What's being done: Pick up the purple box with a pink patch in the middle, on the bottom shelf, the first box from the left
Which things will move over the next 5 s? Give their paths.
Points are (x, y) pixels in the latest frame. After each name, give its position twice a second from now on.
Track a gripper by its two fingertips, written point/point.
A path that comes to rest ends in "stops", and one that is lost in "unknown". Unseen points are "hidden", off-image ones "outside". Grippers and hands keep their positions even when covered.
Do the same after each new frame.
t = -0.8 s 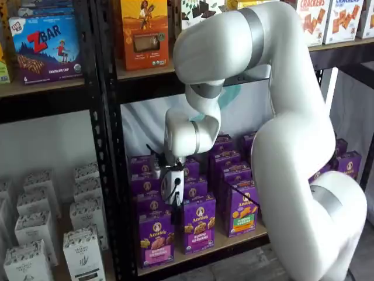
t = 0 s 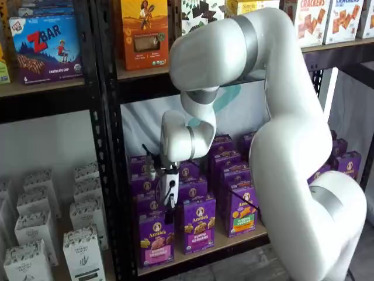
purple box with pink patch: (156, 240) (156, 240) (156, 240) (156, 240) (156, 240) (156, 240) (156, 240) (157, 241) (158, 242) (160, 243) (165, 246)
white gripper with black fingers: (169, 224)/(165, 211) (168, 226)/(164, 213) (168, 229)/(163, 216) (167, 232)/(163, 219) (166, 236)/(162, 223) (166, 238)/(162, 224) (166, 238)/(162, 225) (166, 236)/(163, 228) (167, 235)/(165, 227) (169, 234)/(167, 228) (174, 236)/(171, 229)

